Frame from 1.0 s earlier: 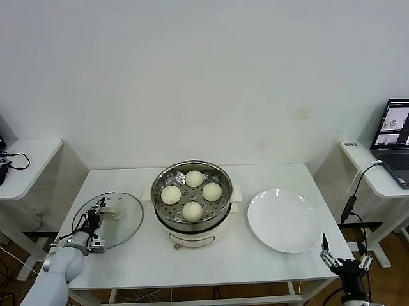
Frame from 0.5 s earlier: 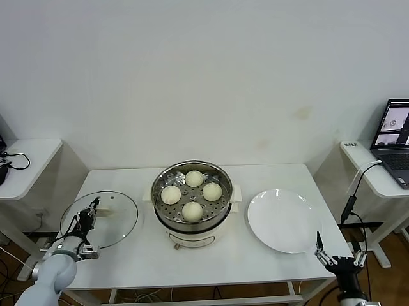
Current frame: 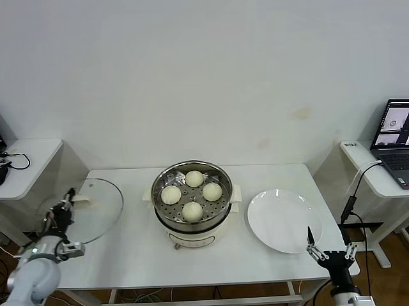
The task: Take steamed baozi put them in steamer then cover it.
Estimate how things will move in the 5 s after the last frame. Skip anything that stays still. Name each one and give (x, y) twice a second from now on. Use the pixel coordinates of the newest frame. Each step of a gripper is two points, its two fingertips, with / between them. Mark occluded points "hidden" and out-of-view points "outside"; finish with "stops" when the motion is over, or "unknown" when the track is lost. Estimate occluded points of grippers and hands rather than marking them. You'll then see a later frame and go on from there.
glass lid with cream handle: (80, 212) (85, 196) (133, 191) (171, 190) (187, 190) (192, 191) stops
robot's left gripper: (76, 190)/(77, 192) (74, 173)/(75, 175) (124, 165)/(125, 167) (166, 163)/(167, 165) (186, 165)/(186, 167) (188, 168)/(189, 170) (188, 168)/(189, 169) (188, 165)/(189, 175) (180, 165)/(185, 184) (157, 180)/(178, 198) (109, 224)/(141, 229)
robot's right gripper: (341, 227)/(311, 226) (334, 225)/(305, 226) (325, 228)/(296, 230) (315, 231)/(287, 234) (312, 233)/(285, 236) (311, 234)/(284, 238) (310, 234)/(282, 238) (307, 234)/(280, 239) (304, 235)/(277, 240) (305, 235)/(277, 241) (294, 242)/(267, 249)

